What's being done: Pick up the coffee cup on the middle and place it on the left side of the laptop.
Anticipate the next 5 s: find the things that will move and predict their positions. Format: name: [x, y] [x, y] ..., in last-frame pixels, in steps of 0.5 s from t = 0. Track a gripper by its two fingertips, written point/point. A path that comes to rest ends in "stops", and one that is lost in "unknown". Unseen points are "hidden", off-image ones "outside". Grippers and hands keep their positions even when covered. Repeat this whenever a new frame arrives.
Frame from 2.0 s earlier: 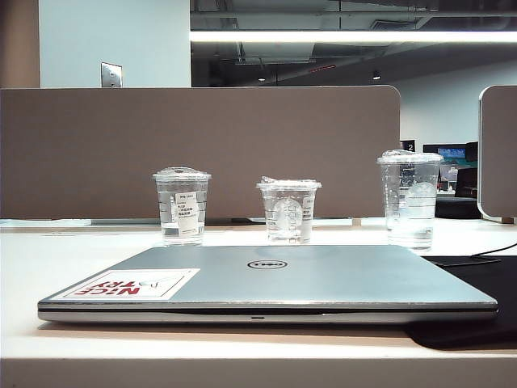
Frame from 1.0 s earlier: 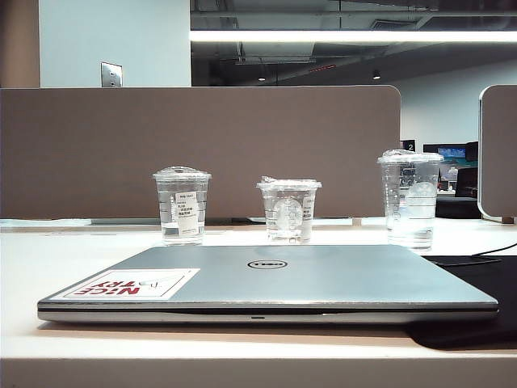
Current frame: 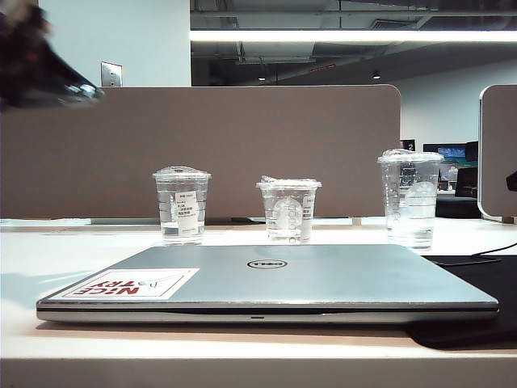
short clear plastic coffee cup with lid: [288, 211] [288, 211] [288, 211] [289, 211] [291, 210] [292, 210] [292, 210] [292, 210] [290, 210] [290, 169] [278, 126]
robot's left gripper: [100, 99]/[107, 95] [204, 188]/[226, 175] [239, 209]/[273, 203] [255, 225]/[290, 216] [269, 232]/[304, 223] [279, 227]/[314, 223] [283, 223]/[317, 219] [284, 223]/[315, 220] [288, 223]/[310, 220] [290, 176]/[313, 172] [275, 138]/[298, 133]

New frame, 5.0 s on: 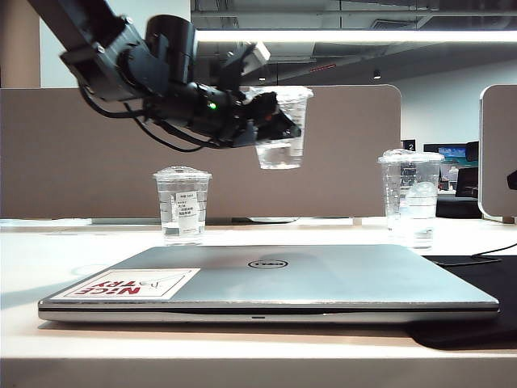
short clear plastic coffee cup with lid: [279, 126] [200, 139] [104, 165] [81, 218] [87, 225] [93, 228] stops
robot's left gripper: [276, 138]/[298, 133] [203, 133]/[226, 126] [104, 169]/[132, 167] [82, 225]/[111, 225] [85, 236]/[121, 233] [71, 234]/[111, 229] [15, 217]/[60, 208] [11, 151]/[11, 150] outside outside outside
robot's right gripper: [511, 183]/[511, 183] [511, 173]/[511, 173] [512, 173]/[512, 173] [512, 173]/[512, 173] [512, 173]/[512, 173] [512, 173]/[512, 173] [512, 173]/[512, 173] outside outside outside outside

